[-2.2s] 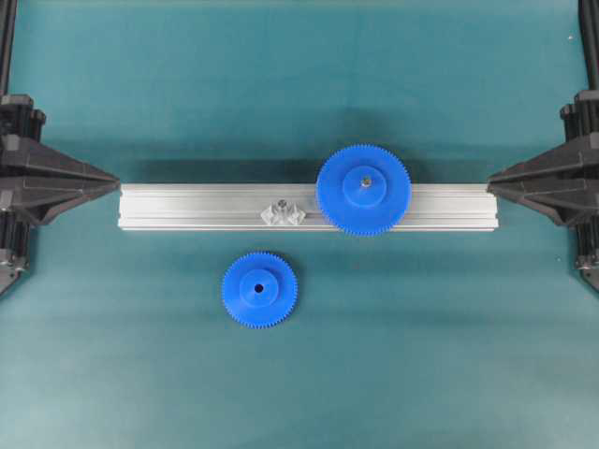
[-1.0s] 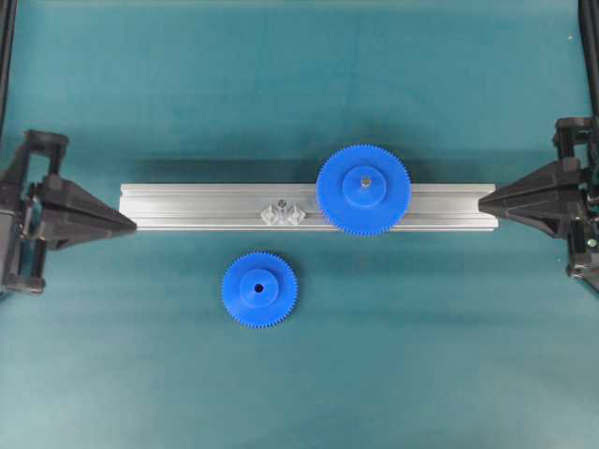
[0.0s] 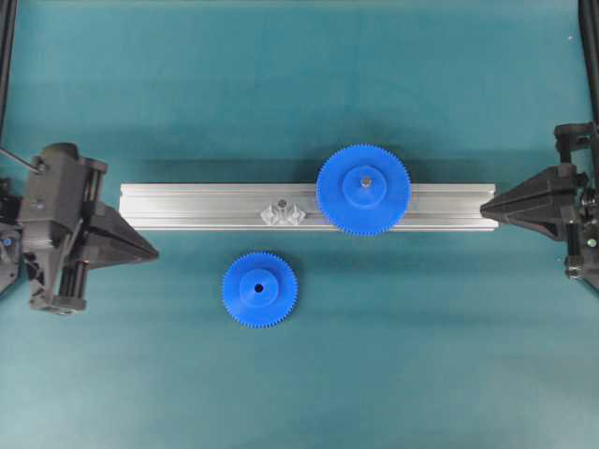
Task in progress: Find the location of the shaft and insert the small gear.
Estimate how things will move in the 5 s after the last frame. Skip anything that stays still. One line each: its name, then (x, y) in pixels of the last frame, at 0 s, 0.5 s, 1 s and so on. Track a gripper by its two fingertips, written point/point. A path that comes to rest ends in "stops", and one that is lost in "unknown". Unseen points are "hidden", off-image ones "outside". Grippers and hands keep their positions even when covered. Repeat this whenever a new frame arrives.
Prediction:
left gripper: (158, 253)/(158, 256) (186, 260)/(186, 264) (213, 267)/(213, 272) (228, 263)/(227, 282) (244, 258)/(242, 294) (255, 255)/(251, 305) (261, 257)/(256, 310) (262, 260)/(257, 313) stops

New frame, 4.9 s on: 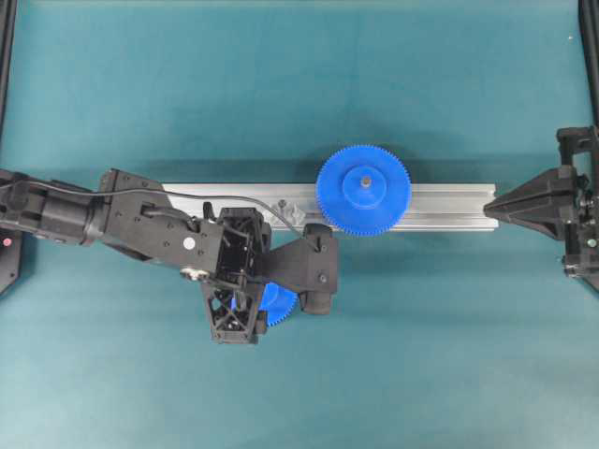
left gripper: (259, 264)/(256, 313) (261, 266)/(259, 310) (262, 270)/(260, 307) (261, 273)/(259, 305) stops

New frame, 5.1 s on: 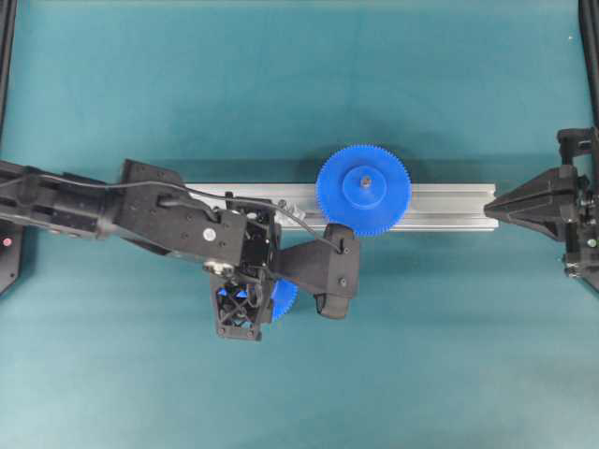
small blue gear: (258, 285) (262, 278) (268, 265) (274, 245) (280, 223) (284, 214) (290, 211) (287, 209) (284, 207) (283, 205) (283, 203)
left gripper: (260, 271)/(256, 300) (264, 263)/(261, 294) (270, 250)/(266, 281) (276, 229)/(272, 261) (282, 207)/(278, 239) (286, 198)/(282, 230) (291, 195)/(287, 226) (288, 193)/(285, 224) (286, 192)/(283, 222) (284, 190)/(282, 220) (284, 188)/(281, 218)

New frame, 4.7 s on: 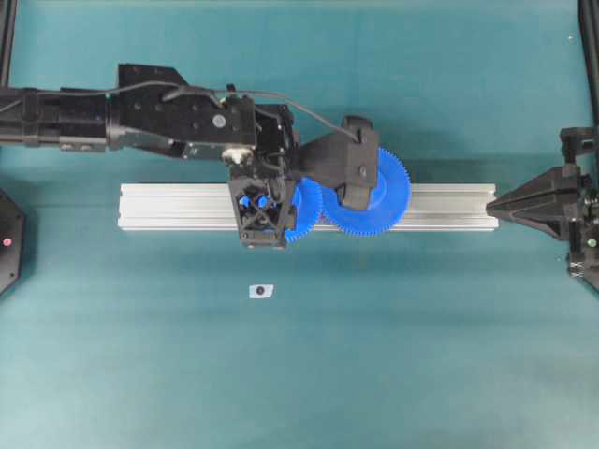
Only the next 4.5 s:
left gripper: (284, 188)/(282, 218) (284, 187)/(281, 217) (285, 190)/(282, 220) (285, 190)/(283, 220) (285, 190)/(283, 220) (287, 188)/(285, 223) (288, 187)/(286, 225) (287, 185)/(285, 226) (284, 181)/(281, 225) (290, 176)/(288, 221)

